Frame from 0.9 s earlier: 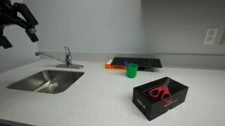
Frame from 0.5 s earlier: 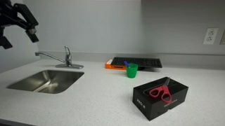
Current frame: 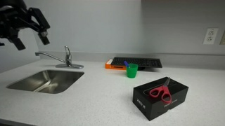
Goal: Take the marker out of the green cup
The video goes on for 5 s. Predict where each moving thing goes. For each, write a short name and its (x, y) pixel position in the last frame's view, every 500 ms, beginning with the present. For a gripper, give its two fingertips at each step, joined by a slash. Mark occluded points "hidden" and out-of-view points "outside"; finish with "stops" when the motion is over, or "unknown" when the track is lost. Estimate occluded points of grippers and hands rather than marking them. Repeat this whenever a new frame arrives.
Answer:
blue-capped marker: (129, 68) (129, 68) (129, 68) (129, 68) (129, 68) (129, 68) (130, 68) (131, 69) (129, 65) (120, 55) (108, 59)
green plastic cup: (132, 71) (132, 71) (132, 71) (132, 71) (132, 71) (132, 71) (132, 71) (134, 73) (135, 73) stops
black robot gripper: (22, 49)/(46, 43) (48, 51)/(69, 48) (75, 54)/(91, 53) (97, 57)/(109, 57) (111, 59)/(119, 61) (121, 61)/(126, 64) (124, 62)/(127, 65) (126, 63)/(128, 65) (123, 59)/(124, 60) (115, 49)/(116, 50) (102, 54)/(103, 55)

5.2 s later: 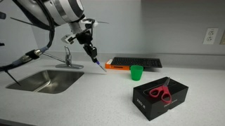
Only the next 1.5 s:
blue-capped marker: (101, 66) (100, 74) (98, 77) (98, 77)
black robot gripper: (95, 62)/(96, 62) (93, 69)/(95, 70) (94, 68)/(99, 70) (96, 64)/(103, 67)

